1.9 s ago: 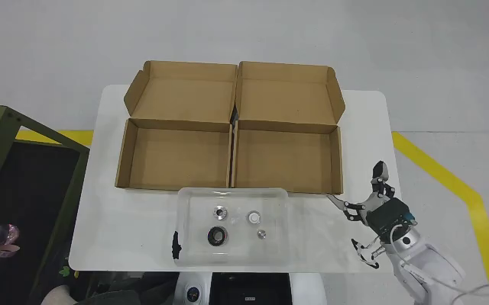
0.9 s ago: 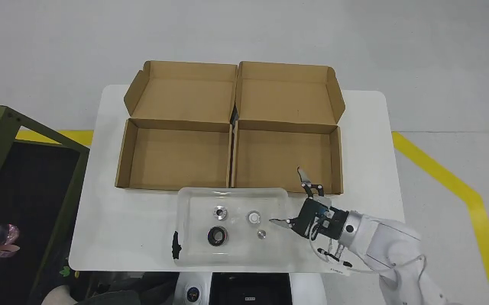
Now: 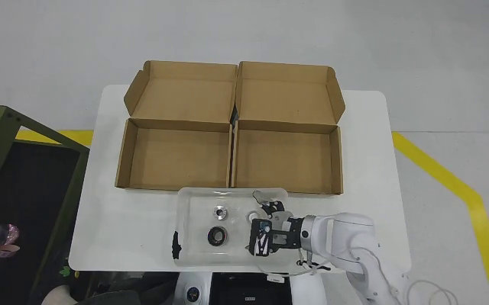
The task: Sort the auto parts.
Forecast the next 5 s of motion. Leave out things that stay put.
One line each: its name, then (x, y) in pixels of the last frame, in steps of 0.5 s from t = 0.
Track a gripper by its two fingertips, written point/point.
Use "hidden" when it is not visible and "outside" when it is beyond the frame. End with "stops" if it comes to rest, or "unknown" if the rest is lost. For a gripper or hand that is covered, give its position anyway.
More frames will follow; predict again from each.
white plastic bottle: (254, 218) (254, 218) (254, 218) (248, 213) (243, 209) (244, 194) (251, 178) (254, 157) (254, 151) stops
robot's right gripper: (247, 249)/(254, 194) (246, 250)/(253, 196) (246, 231)/(250, 205) (241, 225)/(244, 210) (233, 220)/(235, 203) (237, 202)/(241, 184) (244, 184)/(249, 167) (247, 162)/(253, 147) (246, 150)/(251, 138) (248, 149)/(253, 138) (244, 157)/(259, 129)

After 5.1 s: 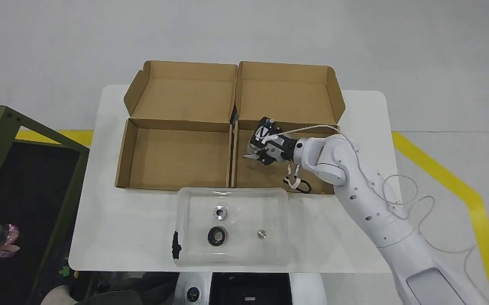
small silver-topped part: (261, 234) (261, 234) (261, 234) (261, 234) (261, 234) (261, 234) (261, 234) (261, 233) (249, 226) (238, 208) (246, 190)
robot's right gripper: (244, 159)/(261, 125) (247, 175)/(264, 127) (243, 226)/(253, 169) (249, 250)/(255, 194) (257, 252)/(260, 200) (258, 252)/(260, 203) (257, 248)/(258, 218) (258, 235)/(258, 230) (245, 228)/(245, 224) (232, 210)/(233, 205) (241, 191)/(243, 186)

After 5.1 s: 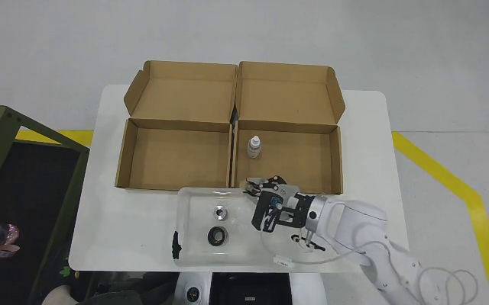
small silver-topped part: (249, 186) (266, 167) (276, 159) hidden hidden hidden hidden hidden (276, 151) stops
robot's right gripper: (245, 187)/(247, 183) (263, 168)/(265, 164) (271, 156)/(272, 152) (273, 153)/(275, 149) (273, 153)/(274, 149) (271, 158)/(275, 144) (269, 156)/(276, 136) (259, 176)/(267, 151) (234, 211)/(237, 184) (221, 225)/(221, 199) (220, 226)/(219, 201)

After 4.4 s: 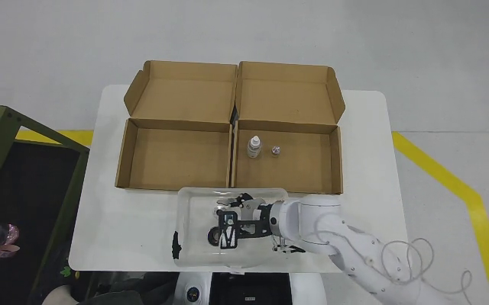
silver metal bushing: (220, 213) (220, 213) (220, 213) (220, 213) (220, 212) (217, 207) (211, 199) (206, 191) (203, 177) (202, 158) (204, 147)
robot's right gripper: (221, 224)/(222, 198) (220, 227)/(219, 201) (220, 222)/(219, 198) (219, 223)/(218, 199) (217, 222)/(216, 200) (212, 220)/(212, 205) (203, 217)/(202, 201) (200, 204)/(200, 187) (197, 187)/(197, 171) (196, 165)/(198, 150) (197, 154)/(200, 140)

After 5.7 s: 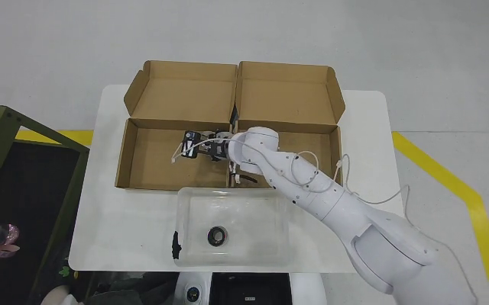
black cylindrical bearing: (218, 236) (218, 236) (218, 236) (218, 236) (218, 236) (218, 236) (218, 236) (218, 236) (213, 233) (206, 229) (200, 226)
robot's right gripper: (205, 149)/(207, 136) (202, 151)/(206, 131) (185, 160)/(189, 135) (187, 189)/(189, 162) (196, 214)/(196, 184) (210, 239)/(209, 204) (216, 252)/(213, 217) (214, 251)/(211, 217) (212, 247)/(210, 220) (205, 245)/(202, 222) (199, 237)/(196, 213)

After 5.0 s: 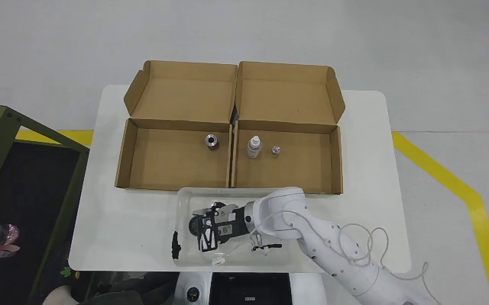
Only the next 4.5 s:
black cylindrical bearing: (200, 226) (196, 210) (194, 184) (198, 164) (203, 160) (207, 161) stops
robot's right gripper: (199, 237)/(196, 213) (194, 223)/(193, 198) (190, 199)/(191, 173) (194, 173)/(197, 150) (198, 169)/(202, 148) (203, 171)/(207, 151) (204, 175)/(208, 147) (189, 176)/(192, 143) (196, 187)/(206, 133) (237, 184)/(262, 129)

